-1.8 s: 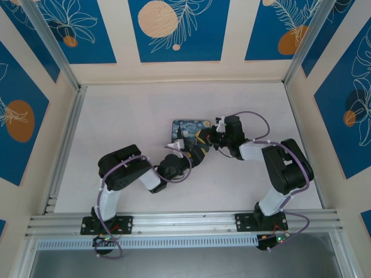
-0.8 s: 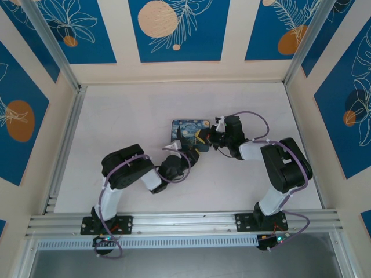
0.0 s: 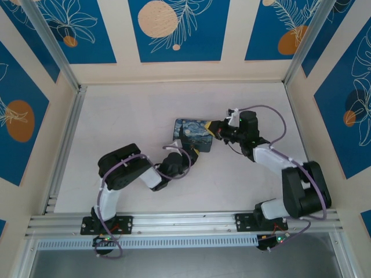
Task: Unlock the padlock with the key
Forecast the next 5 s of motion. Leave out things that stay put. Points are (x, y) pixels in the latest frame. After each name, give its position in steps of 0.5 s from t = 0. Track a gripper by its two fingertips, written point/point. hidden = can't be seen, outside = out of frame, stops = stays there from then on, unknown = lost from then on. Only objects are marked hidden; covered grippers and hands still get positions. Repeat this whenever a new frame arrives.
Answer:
robot's right gripper: (206, 126)/(206, 126) (215, 154)/(215, 154) (213, 165)/(213, 165) (208, 160)/(208, 160) (208, 156)/(208, 156) (203, 152)/(203, 152) (203, 151)/(203, 151) (202, 150)/(202, 150) (202, 149)/(202, 149) (206, 147)/(206, 147) (205, 155)/(205, 155)

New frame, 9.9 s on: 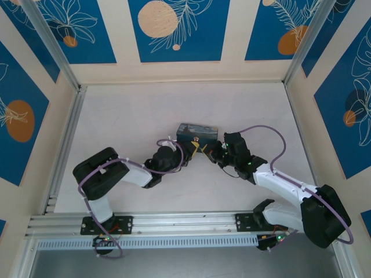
robot's right gripper: (204, 150)/(204, 150) (203, 148)/(203, 148) (204, 147)/(204, 147) (204, 145)/(204, 145) stops

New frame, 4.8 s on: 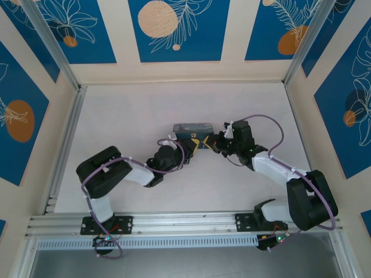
Starry Night tin box: (194, 136) (195, 138) (198, 144) (197, 142) (194, 141) (194, 140) (193, 140) stops
small blue padlock: (197, 142) (197, 144) (199, 144) (198, 146) (196, 149) (195, 150) (194, 150) (194, 150) (194, 147) stops
robot's left gripper: (198, 143)/(199, 143) (199, 145)/(199, 144) (201, 146)/(201, 145) (201, 147)/(201, 147) (197, 150)/(197, 150) (197, 150)/(197, 150) (196, 151)/(196, 151) (196, 151)/(196, 151) (195, 148)/(195, 147) (194, 146)/(195, 146) (193, 146)/(193, 145)
robot's right gripper: (204, 141)/(204, 141) (206, 143)/(206, 143) (208, 144)/(208, 144) (207, 147)/(207, 147) (204, 150)/(204, 150) (204, 149)/(204, 149) (202, 150)/(202, 150) (203, 150)/(203, 150) (204, 146)/(204, 146) (198, 145)/(198, 145) (196, 143)/(196, 143)

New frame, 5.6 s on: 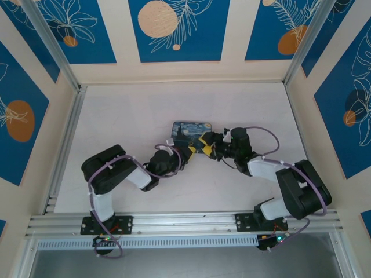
robot's right gripper: (200, 138)/(202, 146) (203, 139)/(209, 145) (198, 154)/(204, 153) (196, 160)/(201, 158) (196, 159)/(200, 156) (198, 157)/(204, 154) (193, 159)/(201, 162) (200, 157)/(205, 163) (195, 147)/(202, 148) (201, 159)/(206, 156) (201, 157)/(205, 154)

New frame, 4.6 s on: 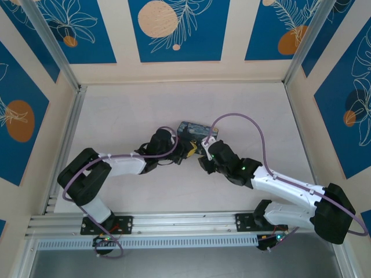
Starry Night tin box: (198, 138) (197, 138) (197, 138) (197, 137) (196, 138) (194, 139) (193, 141) (192, 140) (190, 133) (188, 130) (188, 129)
small blue padlock: hidden hidden hidden hidden hidden hidden (188, 160) (188, 158) (190, 151) hidden hidden
small silver key: hidden hidden hidden hidden hidden hidden (191, 166) (190, 165) (190, 159) (190, 155) (190, 155)
robot's left gripper: (195, 148)/(195, 148) (195, 149)/(195, 149) (195, 149)/(195, 149) (193, 148)/(193, 148) (193, 148)/(193, 148) (188, 159)/(189, 157) (181, 162)/(187, 156) (163, 155)/(176, 144) (159, 156)/(174, 146) (159, 141)/(176, 133) (158, 135)/(176, 128)
robot's right gripper: (202, 157)/(207, 154) (201, 156)/(205, 153) (198, 152)/(201, 150) (198, 148)/(199, 148) (199, 145)/(209, 141) (197, 159)/(209, 161) (191, 160)/(202, 165) (188, 156)/(198, 162) (192, 130)/(201, 137) (197, 147)/(204, 150) (192, 151)/(197, 153)

